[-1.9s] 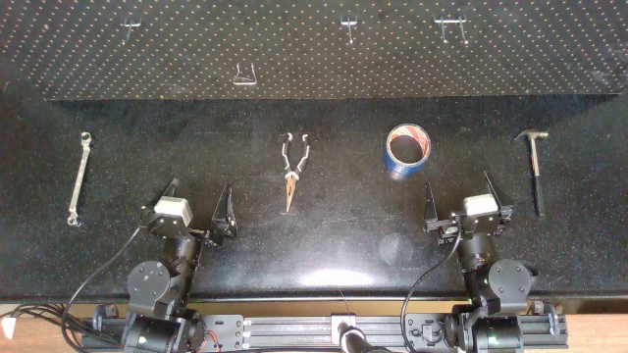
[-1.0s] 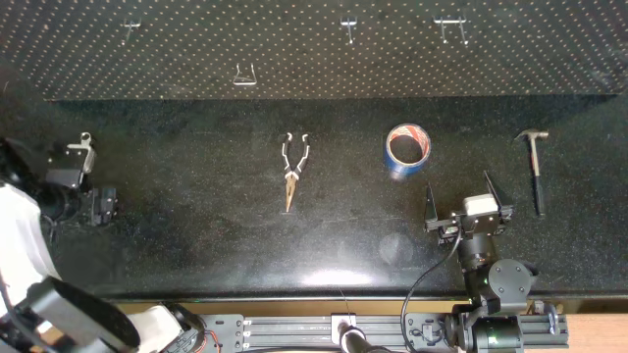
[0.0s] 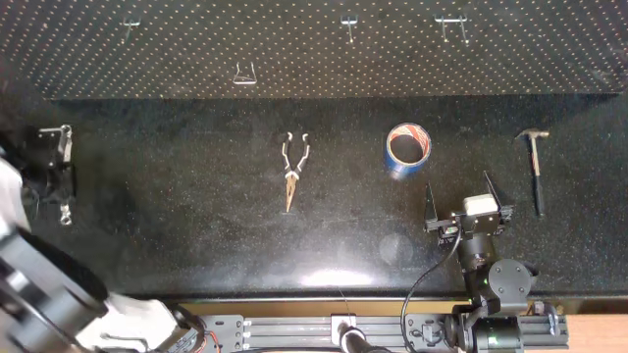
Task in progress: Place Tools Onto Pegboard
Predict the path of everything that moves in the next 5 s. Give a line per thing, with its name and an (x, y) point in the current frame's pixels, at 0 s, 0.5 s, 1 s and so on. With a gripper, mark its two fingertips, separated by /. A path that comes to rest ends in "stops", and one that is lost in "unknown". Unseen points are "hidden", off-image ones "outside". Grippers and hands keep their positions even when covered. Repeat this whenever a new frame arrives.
silver ring wrench: (66, 175) (129, 126) (138, 97) (145, 72) (149, 57) stops
needle-nose pliers: (293, 170) (293, 170) (293, 170) (293, 170) (293, 170) (293, 170) (294, 170) (294, 170) (281, 114) (239, 68) (225, 59)
robot's left gripper: (67, 189)/(67, 189) (137, 142)/(138, 142) (145, 109)/(146, 109) (148, 91)/(148, 91) (209, 216)/(247, 197) (260, 150)/(306, 149) (272, 152)/(317, 152) (282, 157)/(315, 155) (289, 154)/(311, 153) (227, 39)/(257, 36) (211, 34)/(237, 25)

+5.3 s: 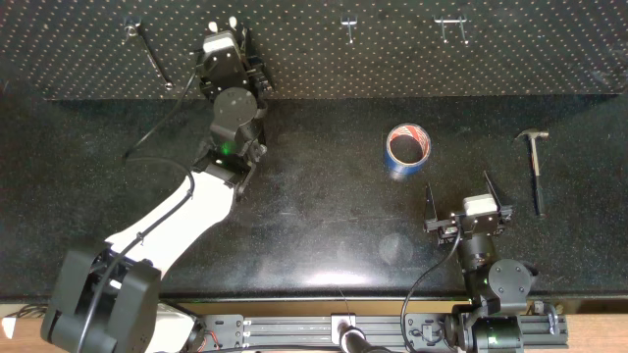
needle-nose pliers: (234, 56) (244, 67) (252, 68) stops
blue tape roll: (406, 149) (406, 149) (406, 149) (406, 149) (406, 149) (406, 149) (396, 128) (384, 102) (353, 44) (344, 36) (342, 32)
robot's left gripper: (218, 38)/(244, 30) (192, 73)/(247, 62) (152, 176)/(201, 175) (160, 180)/(208, 179) stops
robot's right gripper: (426, 184)/(478, 173) (426, 184)/(478, 173) (426, 184)/(479, 173) (426, 184)/(478, 173) (394, 155)/(435, 146) (365, 149)/(397, 144) (385, 146)/(386, 146) (362, 115)/(363, 114) (328, 56)/(329, 56) (320, 47)/(321, 47) (317, 41)/(322, 40)

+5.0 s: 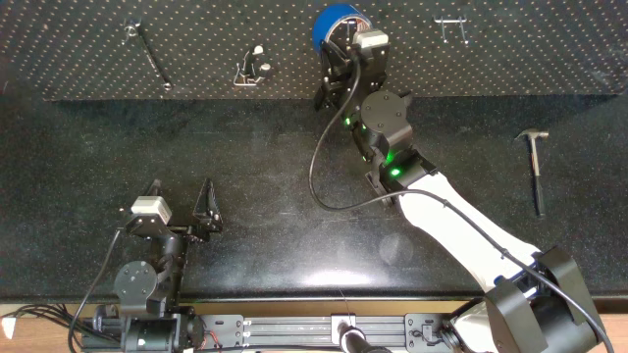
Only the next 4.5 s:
claw hammer: (535, 169) (535, 169) (535, 169) (535, 169) (536, 132) (459, 50) (448, 48) stops
robot's right gripper: (317, 41)/(322, 40) (339, 93)/(349, 91) (539, 190)/(559, 189) (526, 183)/(552, 183) (527, 151)/(529, 151) (451, 70)/(452, 70) (421, 71)/(470, 61) (421, 185)/(467, 176) (436, 181)/(483, 176) (439, 179)/(488, 177)

